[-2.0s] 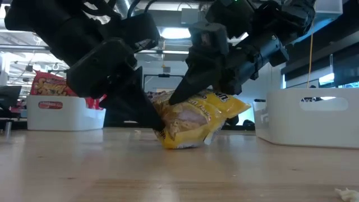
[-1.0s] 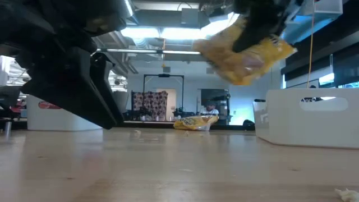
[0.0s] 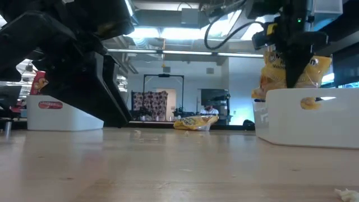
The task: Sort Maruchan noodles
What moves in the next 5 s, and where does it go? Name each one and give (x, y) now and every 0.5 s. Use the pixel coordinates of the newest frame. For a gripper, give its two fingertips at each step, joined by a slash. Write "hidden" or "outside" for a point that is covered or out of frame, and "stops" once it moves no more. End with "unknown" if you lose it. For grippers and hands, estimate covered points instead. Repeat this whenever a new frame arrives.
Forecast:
yellow Maruchan ramen packet: (293, 82) (293, 94) (288, 107) (288, 109) (284, 110) stops
robot's left gripper: (130, 121)/(125, 125) (130, 121)/(125, 125) (130, 121)/(124, 125) (131, 120)/(126, 124) (131, 120)/(126, 124) (130, 120)/(125, 124) (133, 119)/(128, 122) (133, 118)/(128, 122) (133, 118)/(128, 122) (133, 118)/(128, 122) (136, 116)/(132, 118)
robot's right gripper: (289, 87)/(286, 87) (292, 102)/(288, 101) (284, 115)/(280, 114) (288, 118)/(279, 114) (283, 107)/(276, 103) (286, 106)/(279, 103) (278, 99)/(273, 94) (283, 101)/(277, 96) (285, 87)/(279, 84) (349, 46)/(335, 56) outside

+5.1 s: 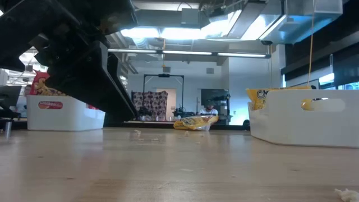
yellow Maruchan ramen packet: hidden hidden (355, 141) (321, 136) (307, 136) (304, 136) (175, 132) (158, 131) (178, 125) (179, 125) (182, 123)
robot's left gripper: (136, 116)/(132, 118) (140, 112)/(137, 113) (141, 111)/(137, 112) (148, 104)/(147, 103) (194, 55)/(193, 37) (224, 104)/(227, 90) (137, 108)/(138, 109) (130, 80)/(126, 76) (139, 132)/(135, 140) (140, 133)/(137, 140) (142, 132)/(139, 139)
robot's right gripper: outside outside outside (298, 117)/(294, 134) (308, 54)/(286, 81) outside (264, 106)/(247, 124) (193, 56)/(195, 67) (185, 91)/(191, 101) (196, 85)/(208, 109) (184, 102)/(201, 133)

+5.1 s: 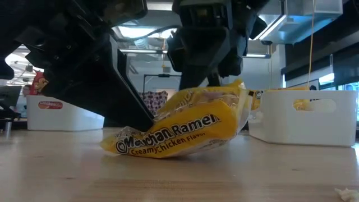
yellow Maruchan ramen packet: (183, 122) (183, 123) (184, 123) (177, 127) (184, 111) (215, 63) (253, 64) (284, 67) (288, 82) (295, 100) (294, 109)
robot's left gripper: (142, 132)/(139, 139) (142, 132)/(140, 139) (142, 131)/(139, 138) (133, 123)/(124, 130) (89, 108)/(69, 113) (89, 107)/(70, 112) (91, 105)/(73, 110) (97, 106)/(81, 110) (97, 106)/(81, 110) (97, 106)/(81, 110) (100, 106)/(85, 110)
robot's right gripper: (182, 98)/(199, 132) (179, 74)/(191, 117) (176, 96)/(186, 127) (179, 108)/(181, 119) (185, 88)/(185, 92) (213, 46)/(213, 49) (268, 39)/(267, 40) (279, 56)/(277, 56) (280, 69)/(278, 69) (286, 89)/(284, 89) (284, 104)/(282, 103)

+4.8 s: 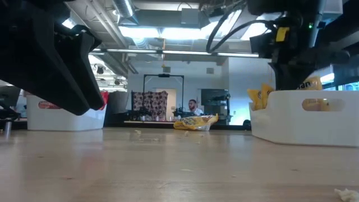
yellow Maruchan ramen packet: (196, 123) (196, 123) (196, 123) (196, 123) (196, 123) (195, 123) (193, 124) (190, 125) (190, 126) (189, 126) (184, 125)
robot's left gripper: (100, 106)/(85, 110) (100, 106)/(86, 110) (118, 105)/(105, 111) (145, 121)/(140, 126) (152, 102)/(151, 104) (159, 104)/(160, 106) (158, 104)/(160, 106) (129, 123)/(130, 125) (142, 129)/(146, 130) (150, 133)/(155, 134) (144, 125)/(150, 128)
robot's right gripper: (282, 100)/(280, 99) (292, 106)/(283, 102) (265, 74)/(257, 72) (220, 86)/(222, 86) (204, 89)/(209, 89) (196, 110)/(197, 110) (194, 119)/(195, 119) (182, 119)/(182, 119) (210, 94)/(211, 93) (216, 123)/(216, 123) (202, 97)/(202, 98)

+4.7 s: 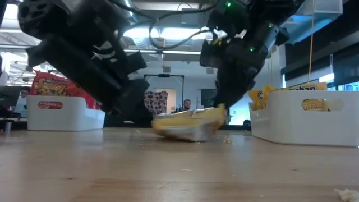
yellow Maruchan ramen packet: (188, 125) (181, 125) (176, 125) (177, 125) (181, 125) (181, 125) (186, 121) (185, 114) (186, 115) (189, 117) (190, 119)
robot's left gripper: (149, 124)/(155, 125) (139, 113)/(144, 114) (149, 106)/(152, 104) (142, 121)/(145, 124) (145, 93)/(149, 94) (164, 98)/(168, 96) (165, 128)/(169, 128) stops
robot's right gripper: (210, 118)/(210, 118) (200, 89)/(199, 90) (202, 101)/(203, 101) (209, 122)/(209, 122) (198, 103)/(197, 105) (180, 83)/(184, 91) (177, 91)/(182, 102) (179, 98)/(183, 116) (182, 94)/(190, 118) (185, 99)/(198, 123) (180, 106)/(192, 129)

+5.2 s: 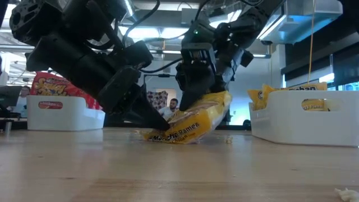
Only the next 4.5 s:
yellow Maruchan ramen packet: (190, 120) (195, 110) (231, 70) (295, 63) (304, 92) (305, 107) (306, 110) stops
robot's left gripper: (165, 128)/(168, 129) (158, 107)/(160, 107) (145, 94)/(144, 93) (145, 94)/(145, 93) (146, 94)/(145, 93) (146, 94)/(145, 93) (147, 93)/(147, 92) (172, 64)/(175, 65) (156, 65)/(160, 65) (112, 88)/(117, 89)
robot's right gripper: (180, 110)/(191, 130) (186, 108)/(188, 118) (222, 55)/(221, 64) (291, 59)/(284, 63) (296, 90)/(288, 91) (300, 112)/(290, 111) (293, 77)/(279, 80) (219, 54)/(215, 56) (206, 60)/(207, 59) (209, 65)/(208, 65)

